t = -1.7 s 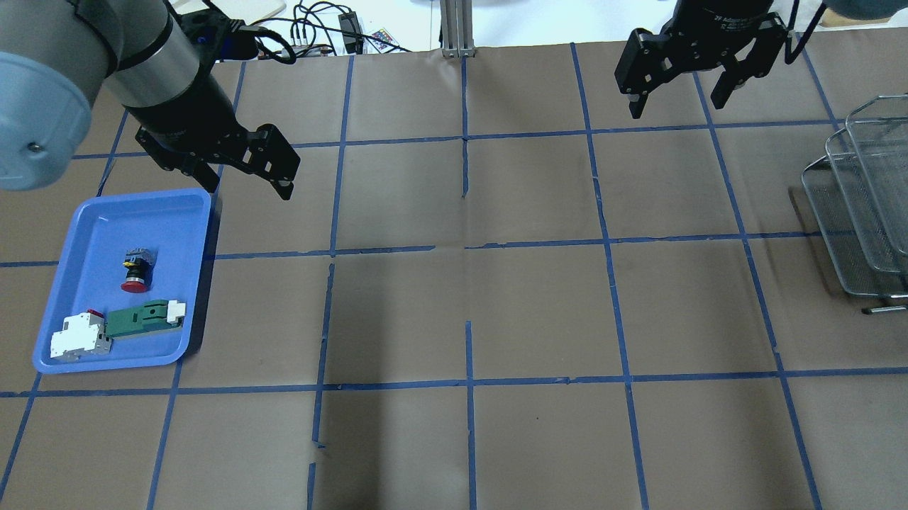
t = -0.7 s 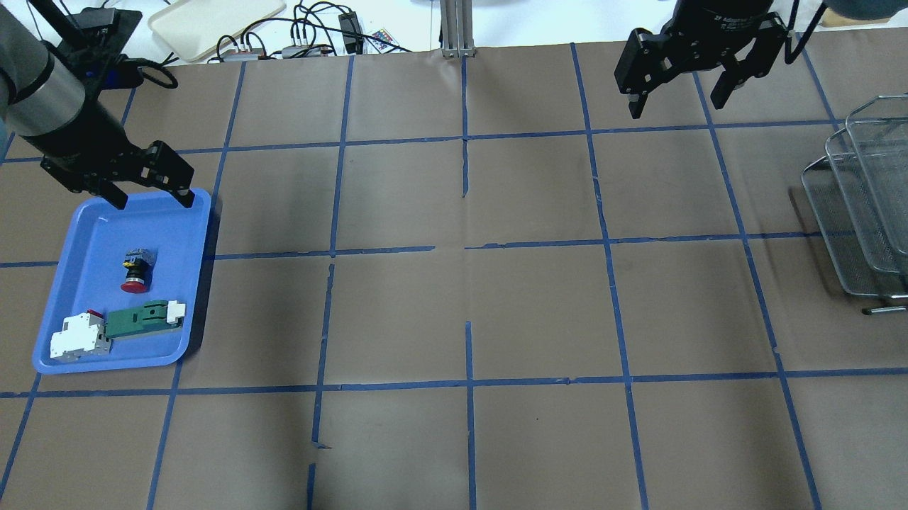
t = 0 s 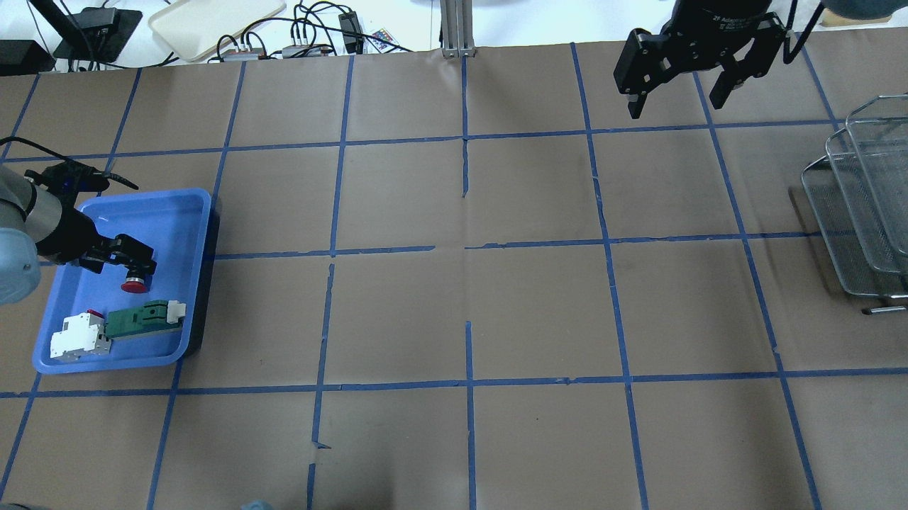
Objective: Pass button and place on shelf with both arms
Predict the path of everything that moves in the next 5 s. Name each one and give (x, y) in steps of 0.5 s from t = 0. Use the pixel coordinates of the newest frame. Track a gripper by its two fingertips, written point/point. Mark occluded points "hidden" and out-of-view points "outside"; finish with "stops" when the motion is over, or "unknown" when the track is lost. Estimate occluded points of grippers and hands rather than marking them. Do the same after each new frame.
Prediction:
red-capped push button: (136, 271) (136, 271) (136, 271) (136, 269) (136, 246) (186, 191) (295, 135) (408, 115) (491, 114) (574, 113) (635, 111)
robot's left gripper: (103, 268)/(152, 268) (107, 286)/(154, 283) (115, 292)/(158, 288) (130, 293)/(152, 291) (125, 277)/(145, 277) (165, 210)/(183, 219) (276, 152)/(289, 167) (389, 134)/(397, 154) (487, 138)/(491, 161) (571, 140)/(574, 166) (607, 122)/(609, 151)
robot's right gripper: (637, 114)/(712, 104) (626, 115)/(699, 108) (615, 106)/(688, 101) (612, 93)/(685, 90) (611, 89)/(684, 88) (628, 84)/(696, 77) (685, 76)/(736, 55) (691, 93)/(717, 52) (681, 116)/(677, 63) (671, 119)/(649, 58) (679, 148)/(652, 86)

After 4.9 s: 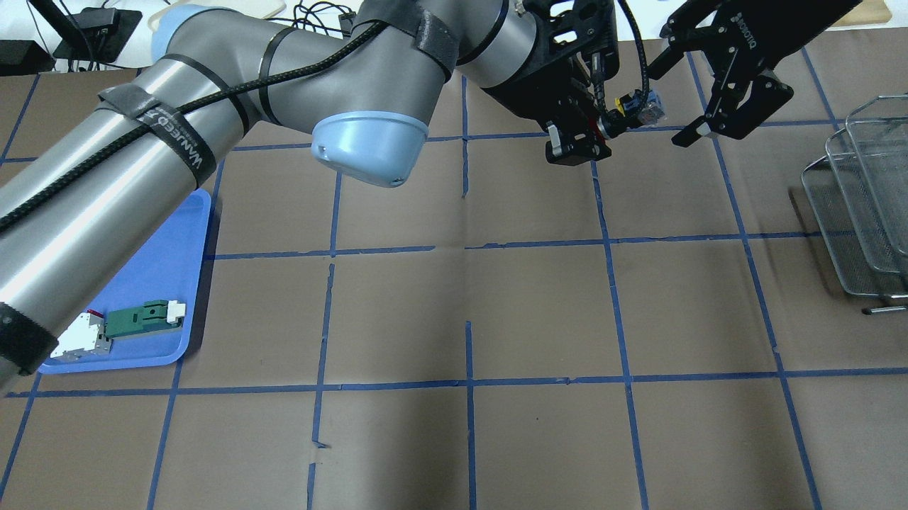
red-capped push button: (633, 112) (641, 110) (649, 108) (652, 109) (653, 111) (654, 114) (767, 109) (868, 140) hidden hidden hidden
robot's left gripper: (600, 127)/(602, 155) (615, 120)/(617, 150) (618, 119)/(620, 149) (619, 122)/(621, 152) (621, 117)/(623, 152) (615, 92)/(619, 163) (576, 86)/(586, 155) (480, 82)/(509, 141) (360, 92)/(410, 134) (256, 118)/(317, 143) (229, 151)/(293, 170)
robot's right gripper: (675, 140)/(649, 79) (683, 158)/(654, 96) (682, 155)/(654, 94) (668, 138)/(654, 103) (667, 133)/(656, 105) (668, 130)/(659, 106) (771, 114)/(763, 92) outside outside outside outside

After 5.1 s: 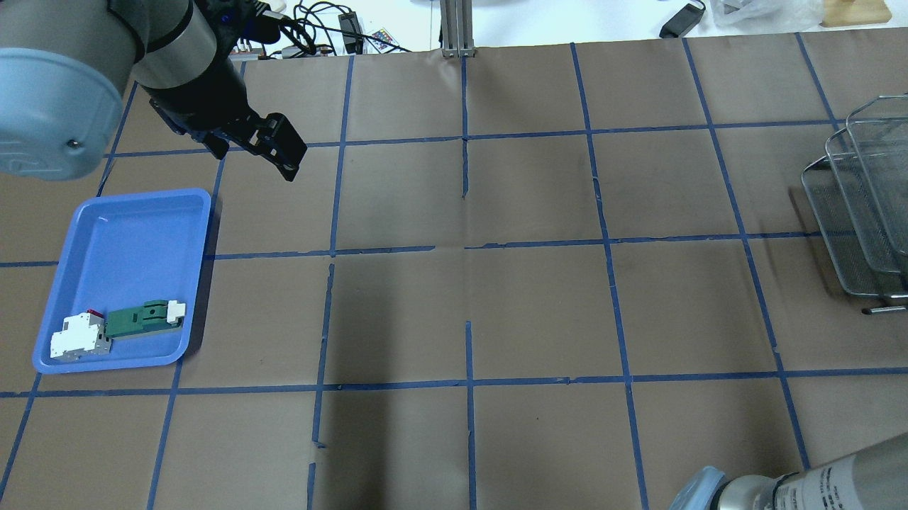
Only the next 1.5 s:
robot's right gripper: outside (870, 139)/(882, 99) (686, 178)/(738, 145) (618, 160)/(694, 153)

